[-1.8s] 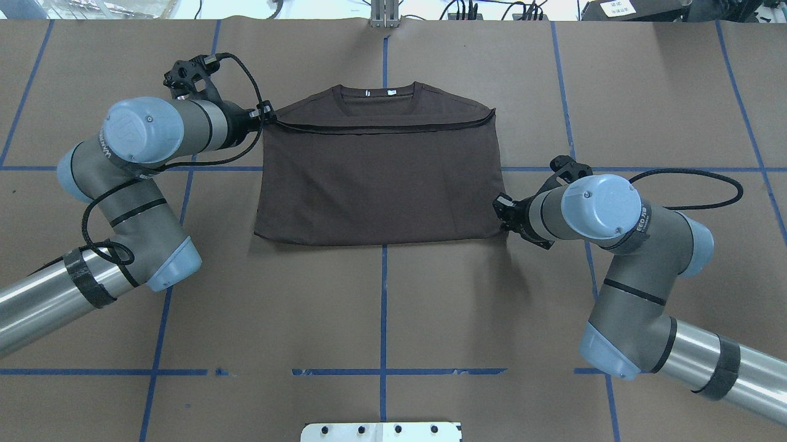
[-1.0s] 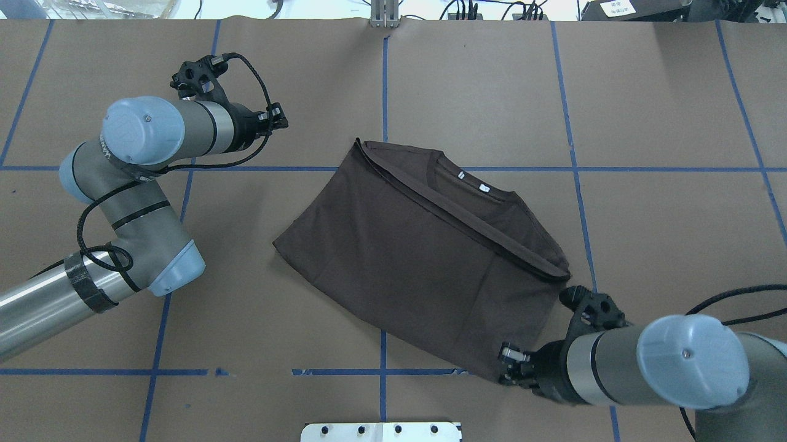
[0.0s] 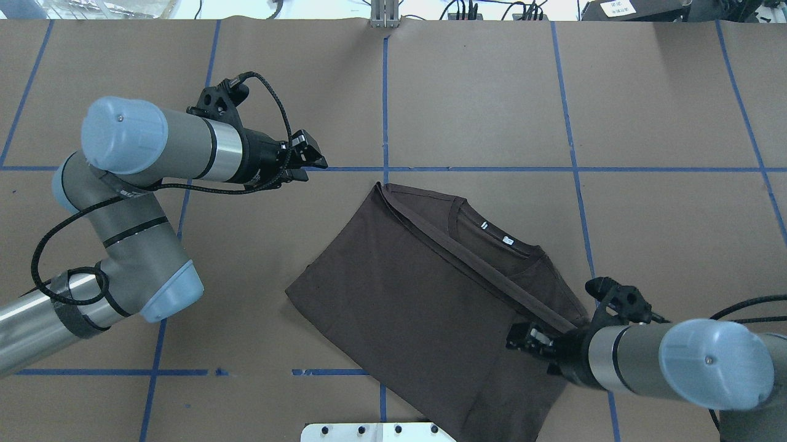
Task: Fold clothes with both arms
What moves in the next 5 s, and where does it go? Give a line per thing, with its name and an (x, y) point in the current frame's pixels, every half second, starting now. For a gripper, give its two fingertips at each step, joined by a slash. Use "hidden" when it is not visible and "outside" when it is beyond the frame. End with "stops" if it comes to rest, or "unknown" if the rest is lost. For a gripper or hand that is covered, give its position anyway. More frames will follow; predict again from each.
dark brown T-shirt: (444, 312) (444, 312) (444, 312) (444, 311) (444, 310) (430, 299) (387, 248) (361, 209) (357, 203) stops
robot's left gripper: (307, 178)/(324, 166) (301, 265)/(320, 250) (290, 297)/(310, 283) (289, 311)/(305, 300) (296, 302)/(296, 301) (286, 263)/(286, 263) (284, 148)/(284, 148) (300, 81)/(302, 80) (269, 96)/(286, 86) (253, 99)/(269, 88) (252, 101)/(268, 90)
robot's right gripper: (511, 342)/(545, 363) (525, 223)/(565, 251) (528, 203)/(566, 232) (530, 199)/(569, 228) (533, 195)/(572, 224) (533, 193)/(571, 223) (513, 186)/(551, 216) (476, 185)/(514, 214) (415, 182)/(455, 207) (382, 224)/(426, 235) (374, 262)/(419, 266)

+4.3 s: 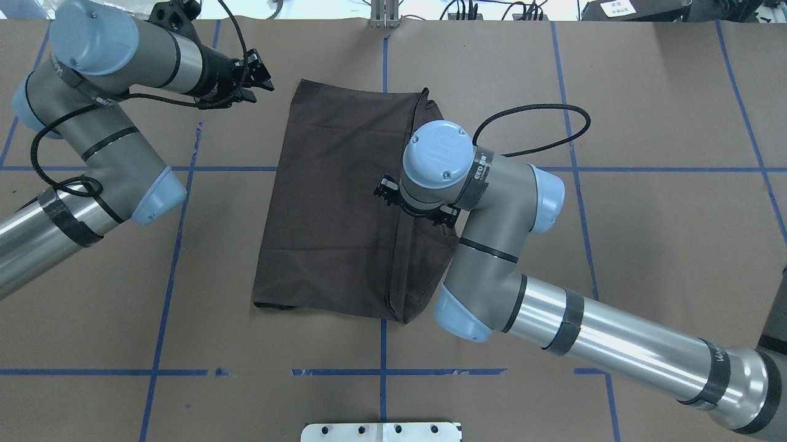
robot's right gripper: (393, 203)/(435, 221) (375, 249)/(420, 254) (379, 269)/(423, 272) (402, 276)/(446, 279) (451, 288)/(498, 287) (447, 287)/(495, 285) (396, 268)/(443, 267) (402, 254)/(446, 253) (443, 253)/(489, 254) (415, 249)/(461, 263) (396, 263)/(434, 294)

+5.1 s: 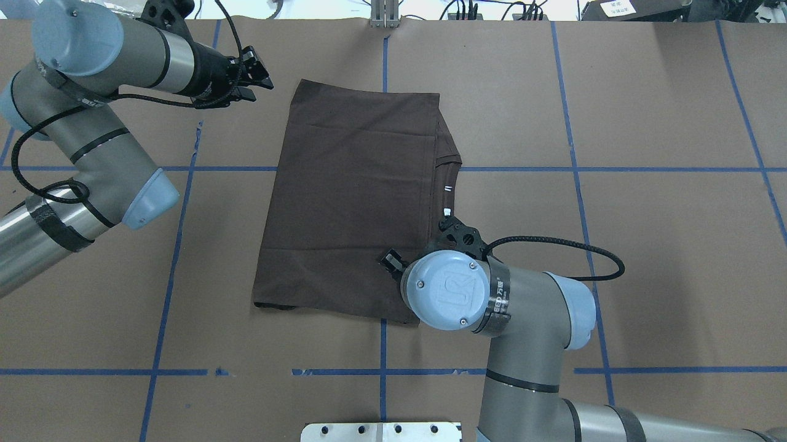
dark brown T-shirt: (357, 203) (357, 203) (357, 203) (357, 203) (357, 203) (357, 203) (357, 203) (357, 203) (357, 203) (361, 206) (370, 215)
robot's left gripper: (254, 96)/(270, 85) (245, 102)/(262, 90) (244, 103)/(261, 91) (242, 106)/(259, 94) (242, 107)/(258, 95) (241, 107)/(258, 95) (240, 108)/(257, 96) (240, 108)/(257, 96) (240, 108)/(256, 96) (248, 118)/(264, 104) (290, 215)/(305, 200)
robot's right gripper: (395, 270)/(432, 302) (397, 288)/(426, 316) (398, 288)/(426, 316) (395, 281)/(422, 309) (395, 287)/(422, 314) (398, 292)/(422, 315) (400, 296)/(421, 316) (404, 302)/(415, 313) (407, 303)/(408, 304) (412, 298)/(413, 299) (436, 305)/(437, 307)

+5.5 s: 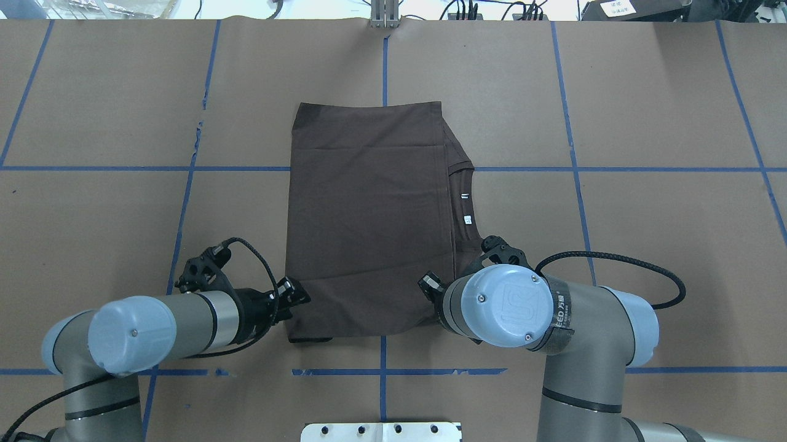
robot's left gripper: (291, 310)/(308, 294) (289, 330)/(307, 315) (285, 340)/(303, 325) (289, 351)/(304, 339) (300, 348)/(301, 347) (301, 345)/(302, 344) (287, 336)/(302, 324) (281, 334)/(297, 322) (285, 339)/(299, 328) (295, 333)/(295, 332) (299, 330)/(299, 330)

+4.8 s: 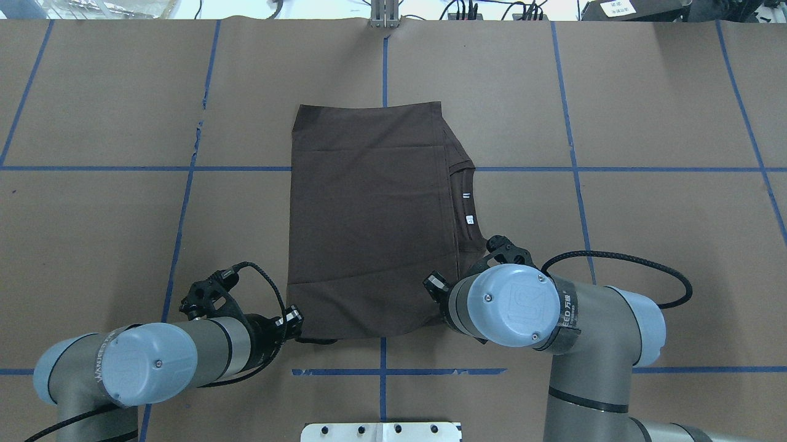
dark brown T-shirt: (381, 225) (387, 239) (391, 232) (394, 222) (398, 213) (395, 209) (390, 203) (387, 197) stops
robot's left gripper: (297, 330)/(298, 330) (307, 342)/(307, 342) (318, 361)/(319, 361) (309, 291)/(310, 291) (304, 205)/(304, 205) (295, 174)/(296, 173) (295, 149)/(296, 148) (288, 126)/(304, 118) (257, 107)/(297, 88) (177, 87)/(220, 81) outside/(39, 39)
robot's right gripper: (446, 308)/(448, 309) (457, 317)/(458, 318) (473, 335)/(475, 337) (470, 255)/(471, 257) (464, 181)/(465, 183) (450, 159)/(451, 160) (444, 153)/(445, 154) (440, 126)/(449, 137) (461, 76)/(493, 109) (549, 61)/(587, 89) (724, 44)/(772, 53)

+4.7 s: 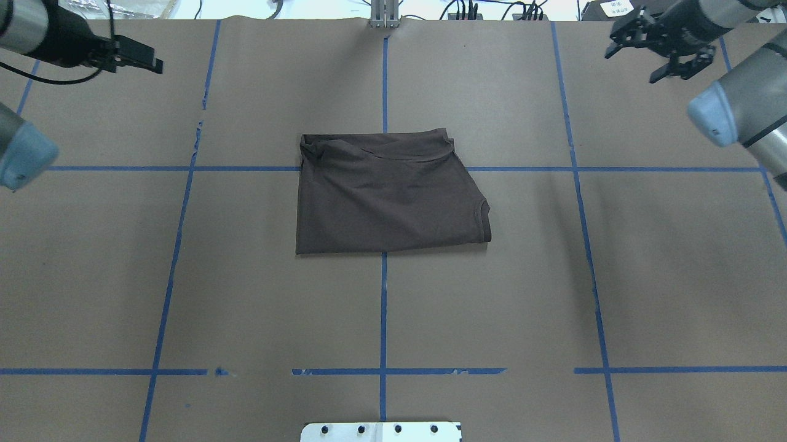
robot's left gripper: (111, 65)/(155, 67) outside outside outside outside outside outside outside outside outside outside
robot's right gripper: (614, 55)/(656, 77) (775, 45)/outside outside outside outside outside outside outside outside outside outside

